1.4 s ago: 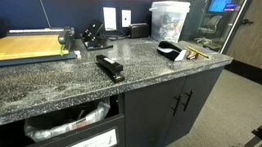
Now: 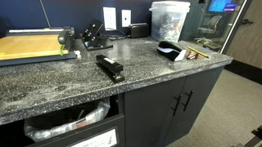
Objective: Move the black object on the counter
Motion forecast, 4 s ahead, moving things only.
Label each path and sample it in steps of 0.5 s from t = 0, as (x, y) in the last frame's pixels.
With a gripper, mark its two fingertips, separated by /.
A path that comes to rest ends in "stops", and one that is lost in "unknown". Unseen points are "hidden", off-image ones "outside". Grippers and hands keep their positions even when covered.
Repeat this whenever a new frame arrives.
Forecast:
black and white stapler: (171, 51) (171, 51) (171, 51) (171, 51) (169, 49) (162, 47) (149, 53) (147, 56) (147, 56)
robot gripper: outside (169, 23)/(191, 25) (168, 37)/(187, 37) (164, 47)/(181, 47) (164, 48)/(175, 47) (156, 46)/(168, 44) (144, 52)/(156, 49) (141, 55)/(157, 51) (149, 31)/(172, 32)

